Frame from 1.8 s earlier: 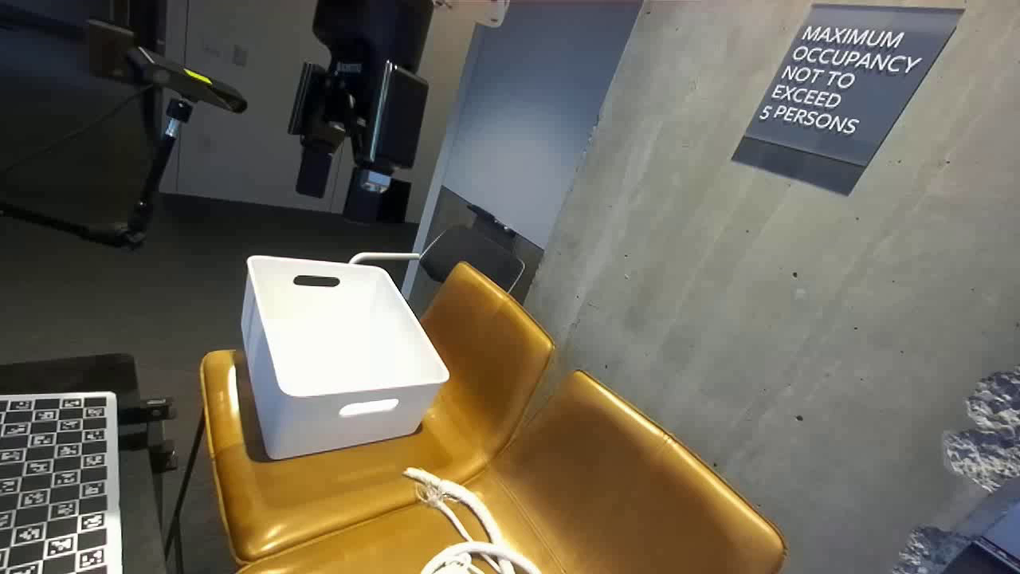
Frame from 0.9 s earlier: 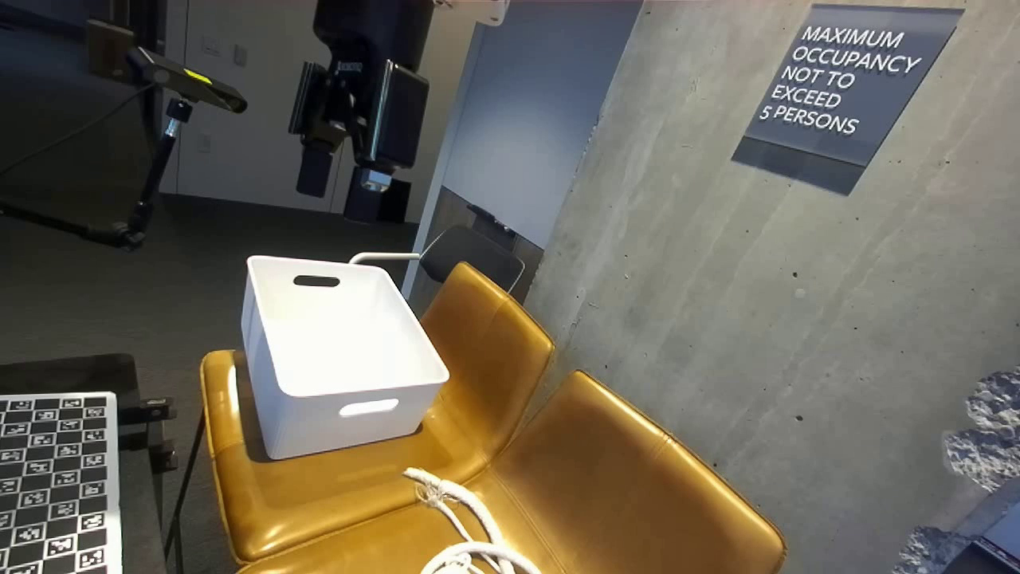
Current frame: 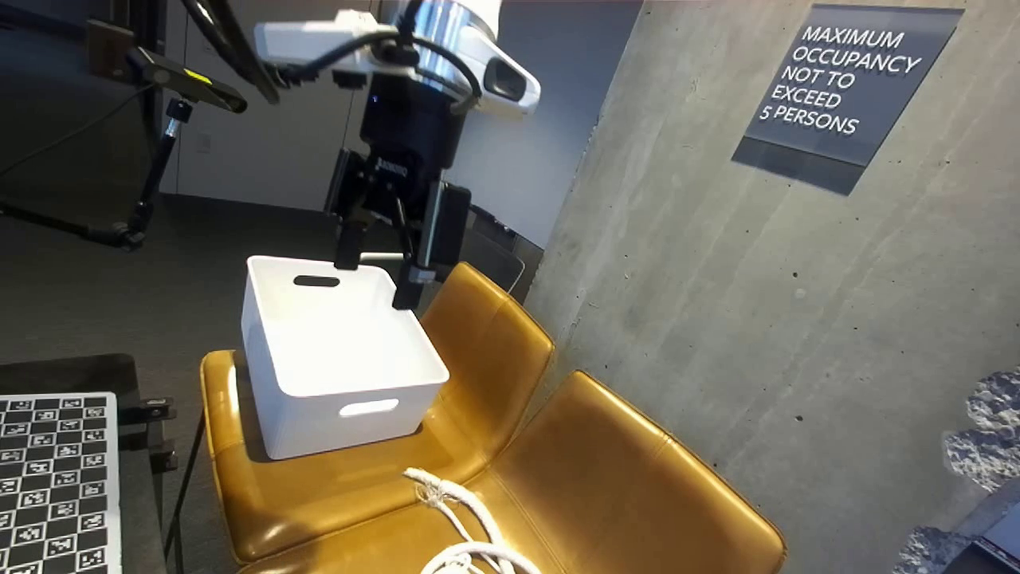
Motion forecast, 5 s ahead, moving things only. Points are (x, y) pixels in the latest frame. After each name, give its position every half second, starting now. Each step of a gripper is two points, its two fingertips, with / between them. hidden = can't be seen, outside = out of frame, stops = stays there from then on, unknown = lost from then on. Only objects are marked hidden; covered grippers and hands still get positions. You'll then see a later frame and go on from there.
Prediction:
gripper: (406, 310)/(350, 274) (420, 458)/(350, 403) (409, 564)/(331, 503) outside outside outside outside outside outside outside outside

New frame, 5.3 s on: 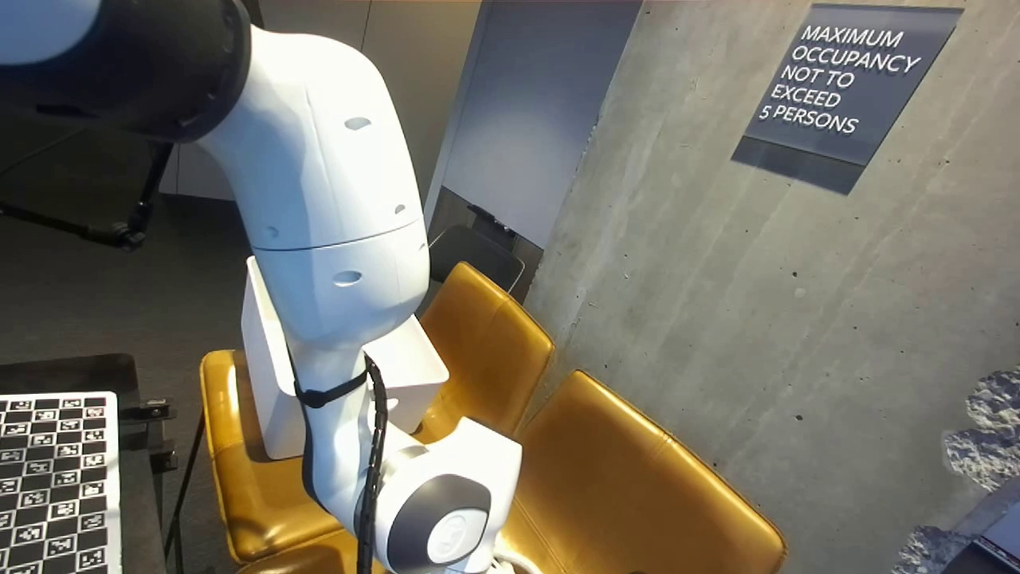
white rope with knotted ends: (475, 560) (484, 564) (473, 548) (451, 449) (414, 344) (393, 280) (382, 219) (388, 225) (371, 264) (337, 370) (335, 373)
gripper: outside outside outside (442, 392)/(442, 392) (421, 235)/(421, 235) (403, 138)/(403, 138) (404, 79)/(404, 79) (407, 102)/(407, 102) (393, 151)/(392, 151) (396, 189)/(366, 187) (408, 273)/(353, 264)

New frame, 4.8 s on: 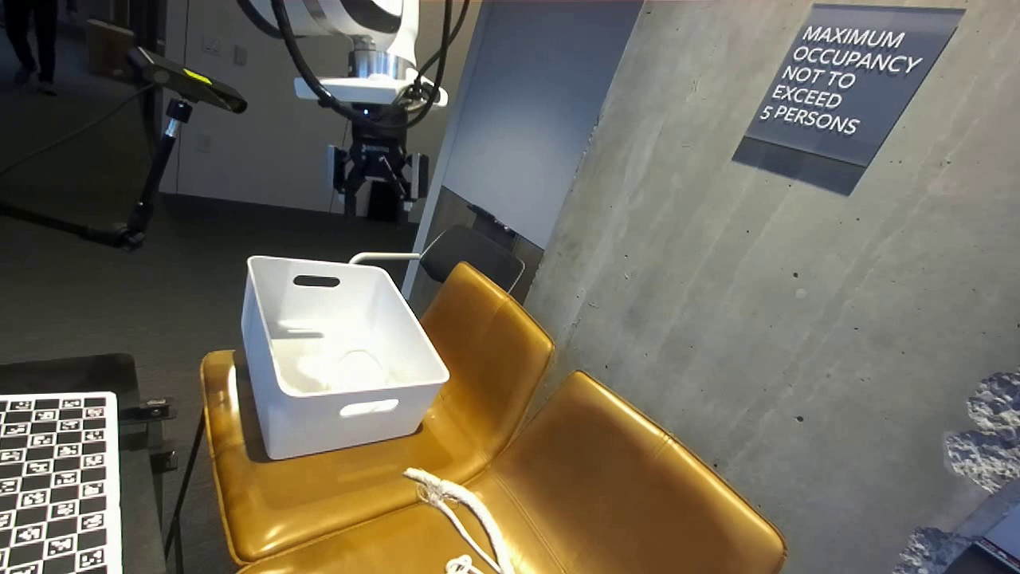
thick white twisted rope: (473, 517) (473, 517) (473, 517) (473, 517) (473, 517) (473, 517) (473, 517) (473, 517) (476, 513) (478, 514) (485, 490)
thin white frayed cord: (457, 545) (457, 545) (457, 545) (457, 545) (457, 545) (457, 545) (457, 545) (457, 545) (455, 547) (445, 549) (435, 551)
gripper: (402, 227)/(355, 222) (427, 343)/(365, 328) (460, 408)/(389, 391) (484, 462)/(416, 450) (519, 490)/(461, 487) (530, 510)/(478, 517) (521, 511)/(472, 522) (515, 523)/(480, 532) (498, 542)/(490, 545) (490, 560)/(490, 560) (496, 505)/(496, 505)

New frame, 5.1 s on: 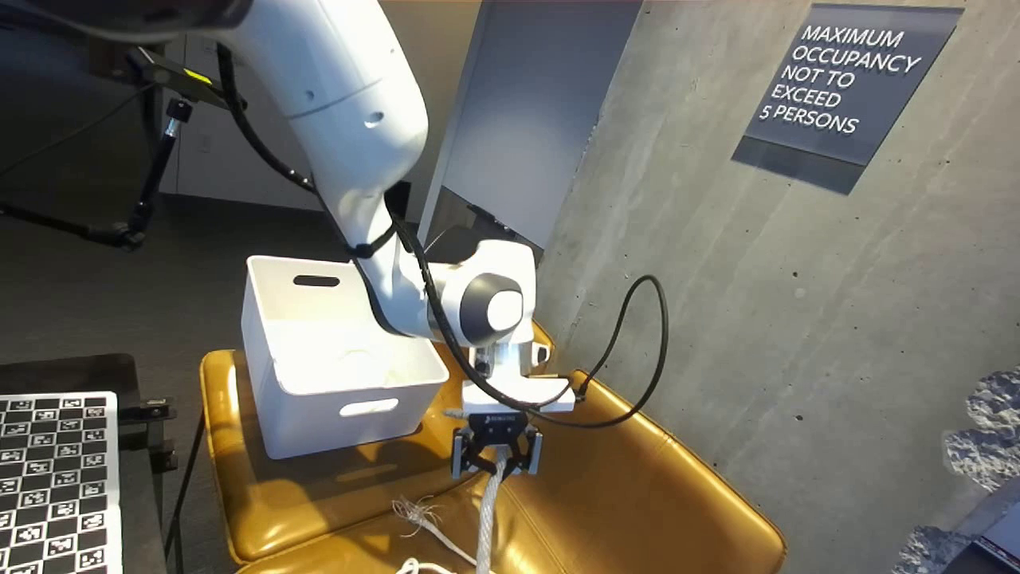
thick white twisted rope: (486, 486) (486, 453) (447, 345) (404, 231) (336, 210) (308, 336) (333, 314) (363, 281) (392, 249) (398, 256) (387, 267)
thin white frayed cord: (433, 552) (440, 553) (434, 529) (428, 504) (410, 502) (407, 526) (402, 530) (397, 532) stops
gripper: (498, 494)/(498, 494) (519, 386)/(519, 386) (523, 242)/(523, 242) (455, 82)/(455, 82) (388, 72)/(388, 72) (377, 201)/(377, 201) (379, 246)/(379, 246) (409, 222)/(409, 222) (446, 121)/(446, 121) (459, 122)/(459, 122) (435, 162)/(435, 162)

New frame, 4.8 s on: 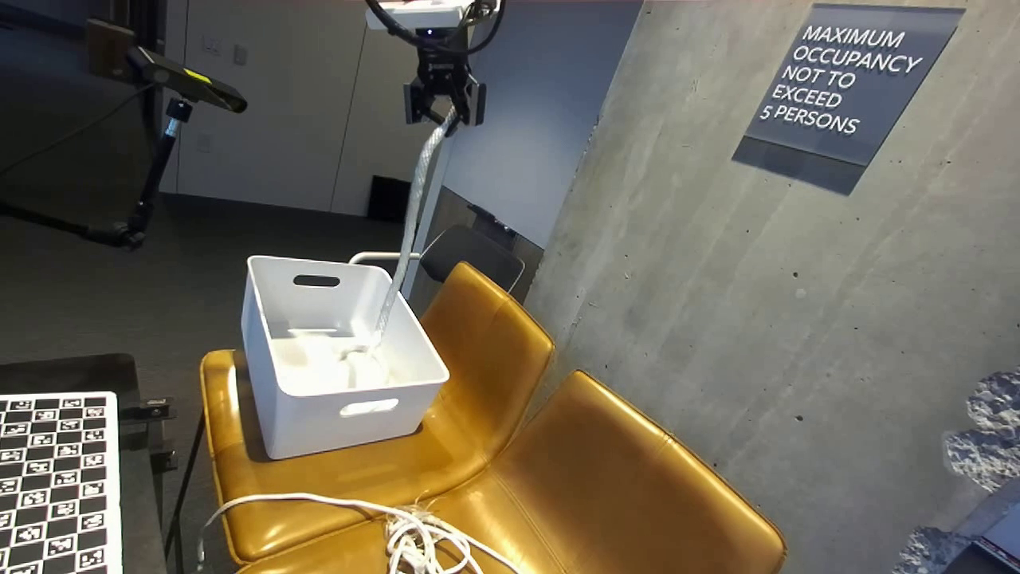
thick white twisted rope: (402, 260) (366, 278) (355, 304) (354, 368) stops
gripper: (450, 148)/(450, 148) (413, 191)/(413, 191) (385, 236)/(385, 236) (385, 248)/(361, 242) (397, 284)/(353, 271) (416, 373)/(369, 352) (417, 476)/(367, 440) (441, 561)/(388, 514) (519, 539)/(464, 500) (513, 541)/(464, 508) (507, 559)/(461, 526)

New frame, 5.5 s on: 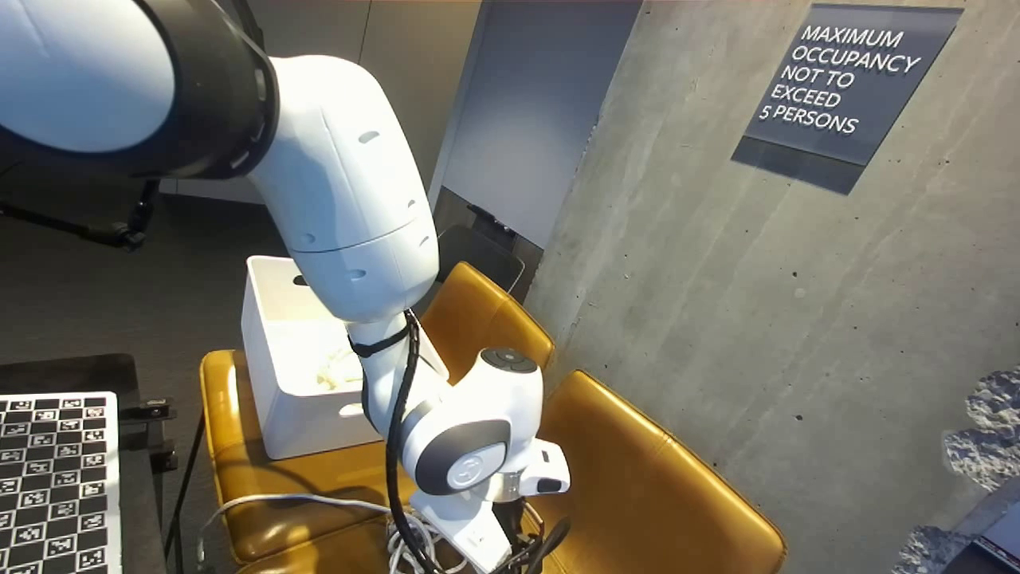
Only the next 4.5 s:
thin white frayed cord: (392, 534) (394, 536) (396, 540) (398, 542) (398, 543) (404, 551) (412, 550) (419, 546) (428, 537) (425, 549)
gripper: outside/(470, 549) outside/(472, 568) outside/(489, 572) outside outside outside outside (527, 558)/(527, 558) (542, 470)/(542, 470) (579, 366)/(579, 366)

